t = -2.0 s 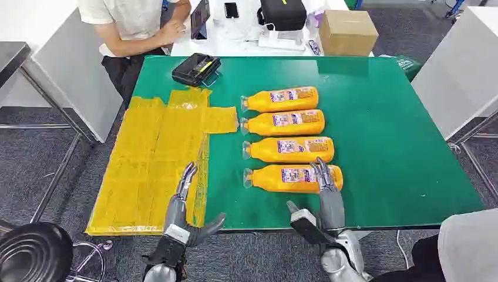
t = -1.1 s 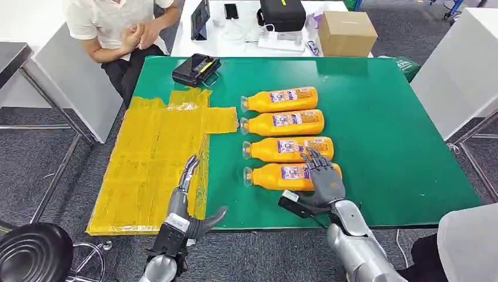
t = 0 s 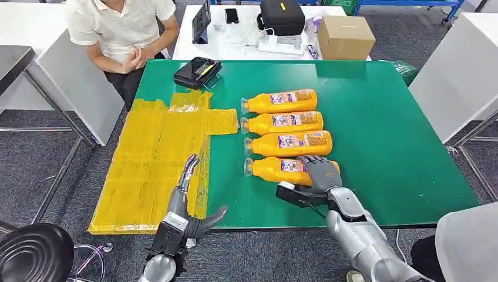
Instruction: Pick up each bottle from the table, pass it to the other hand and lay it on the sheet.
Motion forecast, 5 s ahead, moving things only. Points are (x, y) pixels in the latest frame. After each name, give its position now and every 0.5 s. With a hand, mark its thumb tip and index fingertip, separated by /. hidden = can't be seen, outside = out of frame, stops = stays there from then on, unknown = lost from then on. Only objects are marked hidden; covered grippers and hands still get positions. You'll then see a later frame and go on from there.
orange detergent bottle: (293, 171) (275, 178) (274, 185) (271, 174) (240, 173) (227, 176) (220, 174) (214, 175) (208, 177) (194, 175) (168, 166)
left robot hand: (226, 207)/(195, 155) (207, 212)/(177, 170) (202, 211)/(174, 173) (209, 203)/(185, 164) (216, 201)/(195, 165) (221, 193)/(196, 161) (225, 193)/(199, 160) (223, 191)/(199, 160) (220, 186)/(199, 159) (211, 179)/(185, 158) (192, 168)/(150, 157)
right robot hand: (296, 188)/(299, 158) (289, 198)/(289, 167) (281, 208)/(286, 175) (274, 201)/(283, 167) (247, 199)/(256, 165) (235, 203)/(242, 169) (230, 202)/(235, 167) (225, 204)/(230, 167) (220, 207)/(224, 168) (216, 211)/(222, 168) (215, 218)/(226, 167)
seated person's left hand (as seen): (135, 48)/(142, 53) (132, 51)/(138, 57) (130, 48)/(136, 52) (131, 47)/(138, 51) (131, 48)/(138, 52) (129, 48)/(135, 52) (120, 44)/(127, 46) (108, 54)/(113, 59) (96, 68)/(98, 77) (89, 73)/(89, 84) (89, 68)/(90, 77)
seated person's right hand (as seen): (136, 48)/(128, 65) (132, 50)/(122, 66) (131, 47)/(122, 63) (132, 46)/(124, 61) (132, 46)/(124, 60) (130, 46)/(123, 61) (120, 42)/(112, 56) (109, 51)/(101, 65) (97, 64)/(90, 78) (89, 70)/(84, 82) (88, 66)/(82, 75)

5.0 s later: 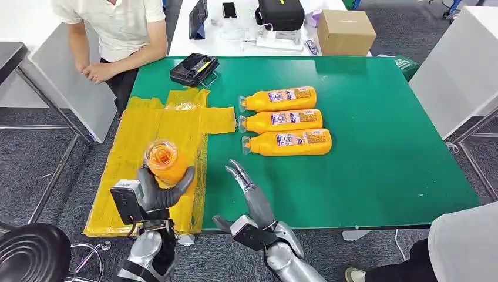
orange detergent bottle: (168, 166) (165, 162) (162, 157) (166, 159) (170, 162) (170, 162) (169, 162) (169, 162) (169, 162) (167, 136) (169, 95)
orange detergent bottle: (288, 143) (288, 143) (288, 143) (288, 143) (288, 143) (288, 143) (293, 143) (293, 165) (296, 175) (294, 172) (294, 165)
black and white round device: hidden hidden (447, 150) (468, 143) hidden hidden hidden hidden (490, 52) (480, 60) (482, 73)
left robot hand: (192, 168)/(150, 157) (187, 166)/(164, 147) (182, 164)/(178, 138) (189, 169)/(186, 141) (202, 182)/(204, 139) (209, 181)/(207, 137) (200, 186)/(177, 143) (181, 201)/(150, 156) (176, 202)/(143, 157) (190, 195)/(159, 149) (194, 193)/(163, 149)
right robot hand: (215, 218)/(226, 167) (219, 216)/(222, 167) (223, 213)/(217, 168) (224, 211)/(218, 167) (226, 210)/(220, 166) (227, 211)/(222, 167) (227, 227)/(238, 175) (280, 212)/(293, 168) (298, 204)/(307, 163) (300, 189)/(308, 150) (304, 181)/(309, 147)
seated person's left hand (as seen): (89, 68)/(90, 77) (91, 70)/(93, 79) (93, 72)/(97, 80) (100, 84)/(102, 93) (105, 90)/(111, 98) (128, 83)/(134, 95) (251, 134)/(255, 146) (248, 157)/(251, 172) (251, 139)/(251, 157) (186, 129)/(187, 146) (182, 104)/(185, 112)
seated person's right hand (as seen): (88, 66)/(82, 75) (92, 68)/(87, 77) (97, 69)/(92, 79) (101, 78)/(97, 90) (104, 79)/(103, 94) (107, 76)/(101, 91) (93, 81)/(93, 90) (93, 81)/(94, 90) (93, 83)/(95, 92) (101, 79)/(98, 89) outside
standing person's hand: outside outside (433, 127)/(413, 129) (450, 118)/(429, 122) (486, 97)/(468, 96) outside outside outside (491, 62)/(472, 44) (475, 71)/(460, 54) (480, 81)/(466, 67)

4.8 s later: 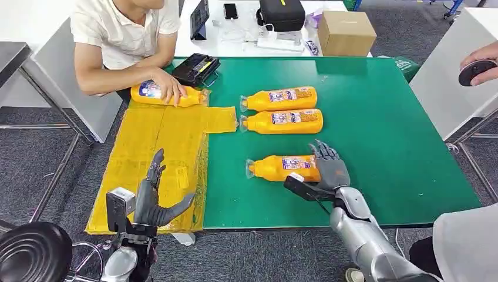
orange detergent bottle: (294, 168) (293, 160) (274, 159) (245, 160) (218, 163) (202, 169) (191, 176) (185, 177) (179, 175) (163, 162) (161, 155)
black and white round device: (478, 72) (489, 74) hidden hidden hidden hidden hidden hidden hidden hidden (487, 150)
left robot hand: (193, 194)/(162, 150) (195, 192)/(166, 147) (197, 191)/(169, 151) (206, 199)/(183, 159) (218, 204)/(196, 165) (220, 197)/(198, 159) (214, 189)/(196, 151) (209, 186)/(195, 152) (201, 181)/(180, 151) (177, 169)/(162, 142) (170, 164)/(165, 138)
right robot hand: (304, 184)/(310, 145) (303, 176)/(307, 150) (287, 181)/(290, 151) (256, 188)/(261, 154) (227, 194)/(233, 156) (216, 199)/(219, 162) (211, 206)/(211, 169) (205, 210)/(209, 170) (197, 221)/(203, 170) (190, 226)/(188, 180) (183, 229)/(170, 189)
seated person's left hand (as seen): (184, 86)/(185, 96) (181, 129)/(184, 136) (178, 128)/(182, 134) (178, 127)/(181, 132) (177, 126)/(181, 132) (178, 127)/(182, 132) (181, 127)/(184, 132) (180, 127)/(184, 131) (180, 126)/(184, 130) (175, 111)/(180, 123) (172, 99)/(177, 116)
standing person's hand: (472, 83)/(461, 65) (492, 79)/(472, 70) outside outside outside outside outside outside outside outside (469, 120)/(449, 123)

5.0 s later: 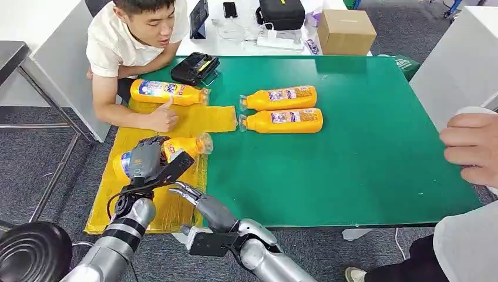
orange detergent bottle: (161, 155) (172, 160) (174, 161) (175, 162) (175, 162) (175, 162) (175, 162) (175, 162) (175, 162) (175, 159) (174, 141)
orange detergent bottle: (282, 121) (282, 121) (282, 121) (282, 121) (282, 121) (282, 120) (284, 123) (292, 141) (298, 166) (295, 163) (291, 162)
black and white round device: (487, 150) (481, 160) hidden hidden hidden hidden hidden hidden (485, 36) (477, 55) (483, 52)
left robot hand: (170, 164)/(165, 138) (184, 171)/(181, 144) (186, 177)/(185, 139) (195, 178)/(189, 134) (189, 171)/(170, 129) (164, 180)/(135, 140) (144, 189)/(107, 152) (148, 201)/(106, 158) (161, 197)/(123, 146) (173, 187)/(139, 136) (178, 185)/(146, 134)
right robot hand: (183, 229)/(170, 189) (175, 234)/(165, 195) (178, 233)/(165, 195) (181, 235)/(166, 196) (189, 236)/(174, 199) (215, 234)/(205, 191) (242, 230)/(242, 182) (278, 213)/(298, 164) (312, 187)/(320, 145) (312, 176)/(318, 138) (310, 176)/(315, 141)
seated person's left hand (as seen): (172, 99)/(177, 116) (177, 105)/(180, 119) (177, 106)/(180, 120) (178, 106)/(181, 120) (172, 104)/(177, 113) (212, 110)/(216, 119) (246, 118)/(250, 128) (256, 136)/(259, 148) (244, 156)/(249, 170) (191, 146)/(188, 166) (176, 142)/(173, 160)
standing person's hand: (469, 120)/(449, 123) (459, 132)/(439, 137) (482, 121)/(471, 117) outside outside outside outside outside (485, 47)/(466, 30) (474, 67)/(454, 52) (482, 62)/(464, 50)

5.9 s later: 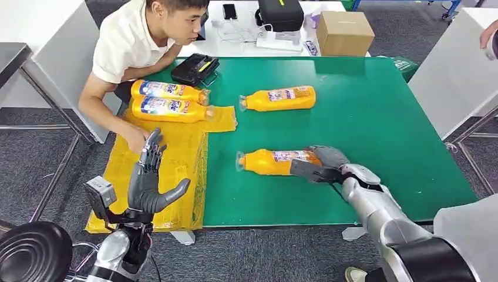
orange detergent bottle: (283, 162) (264, 157) (229, 161) (200, 168) (182, 175) (159, 166) (136, 152) (135, 149) (150, 153) (161, 157) (170, 159)
black and white round device: (495, 45) hidden hidden hidden hidden hidden hidden hidden (444, 144) (461, 138) hidden
left robot hand: (188, 180)/(158, 129) (187, 187)/(163, 143) (196, 198)/(174, 158) (209, 202)/(184, 161) (207, 195)/(188, 152) (189, 180)/(167, 145) (167, 163)/(139, 140) (159, 158)/(137, 138) (160, 163)/(151, 139) (168, 167)/(164, 141) (179, 176)/(181, 137)
right robot hand: (305, 177)/(309, 148) (276, 185)/(284, 152) (239, 195)/(248, 159) (215, 202)/(223, 163) (206, 209)/(209, 168) (200, 218)/(199, 178) (194, 228)/(190, 188) (194, 232)/(186, 192) (197, 232)/(184, 191) (196, 230)/(181, 188) (197, 229)/(180, 185)
seated person's left hand (as seen): (150, 136)/(147, 150) (151, 139)/(149, 149) (152, 141)/(150, 148) (151, 140)/(150, 149) (152, 139)/(149, 149) (141, 137)/(139, 148) (128, 134)/(125, 146) (122, 135)/(118, 148) (120, 139)/(114, 154) stops
standing person's hand: (496, 53)/(481, 45) outside outside outside outside outside outside outside (428, 115)/(409, 118) (444, 109)/(425, 111) (480, 98)/(471, 93)

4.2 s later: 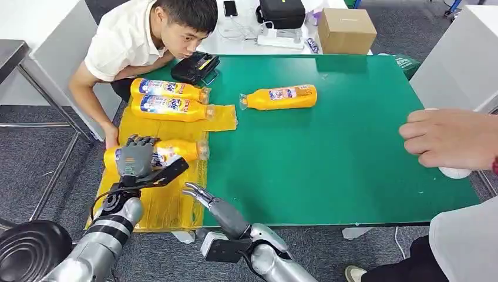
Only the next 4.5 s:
orange detergent bottle: (156, 155) (165, 158) (173, 159) (174, 158) (174, 158) (174, 158) (174, 158) (174, 158) (166, 132) (166, 129)
orange detergent bottle: (280, 97) (280, 97) (280, 97) (280, 97) (281, 101) (283, 108) (283, 167) (280, 159) (279, 160) (277, 162)
black and white round device: (444, 144) (472, 134) hidden hidden hidden hidden (489, 18) (468, 40) (456, 57) (452, 62)
left robot hand: (160, 164)/(157, 139) (173, 169)/(169, 142) (184, 180)/(188, 134) (173, 162)/(155, 121) (164, 168)/(137, 125) (156, 189)/(128, 141) (175, 203)/(146, 148) (188, 198)/(160, 139) (195, 196)/(171, 136) (201, 196)/(178, 137)
right robot hand: (198, 231)/(183, 191) (195, 230)/(180, 186) (198, 229)/(181, 185) (203, 235)/(190, 189) (218, 229)/(214, 180) (240, 215)/(249, 164) (297, 183)/(302, 140) (307, 167)/(313, 126) (304, 170)/(307, 136) (302, 174)/(302, 142)
seated person's left hand (as seen): (119, 140)/(113, 156) (118, 142)/(112, 156) (118, 142)/(111, 156) (124, 126)/(116, 141) (178, 117)/(170, 130) (265, 113)/(258, 121) (250, 158)/(252, 171) (197, 143)/(196, 167) (185, 121)/(184, 139) (184, 116)/(181, 134)
standing person's hand: (428, 115)/(409, 118) (454, 105)/(436, 106) (497, 93)/(494, 84) outside outside outside (493, 27)/(475, 8) (464, 52)/(444, 37) (454, 67)/(433, 55) (450, 73)/(430, 60)

